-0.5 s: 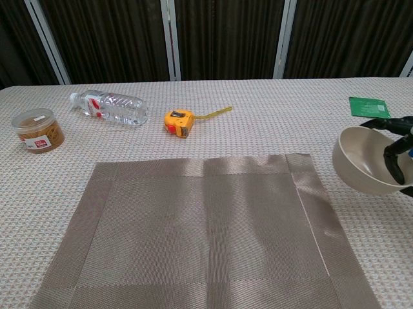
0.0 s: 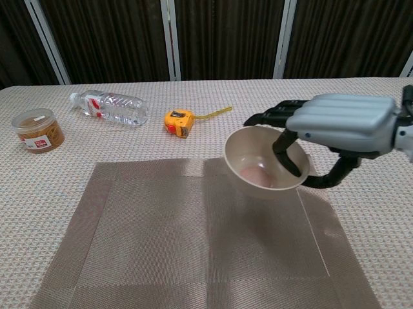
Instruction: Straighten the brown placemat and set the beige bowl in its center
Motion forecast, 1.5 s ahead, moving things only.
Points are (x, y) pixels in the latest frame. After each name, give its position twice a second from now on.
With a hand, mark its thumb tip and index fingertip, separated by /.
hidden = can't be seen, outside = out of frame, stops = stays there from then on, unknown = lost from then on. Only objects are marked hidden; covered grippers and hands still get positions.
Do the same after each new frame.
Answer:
beige bowl: (267, 162) (198, 203) stops
robot hand: (303, 182)/(299, 175) (236, 216)/(233, 211) (262, 208)/(199, 157) (330, 159)/(270, 83)

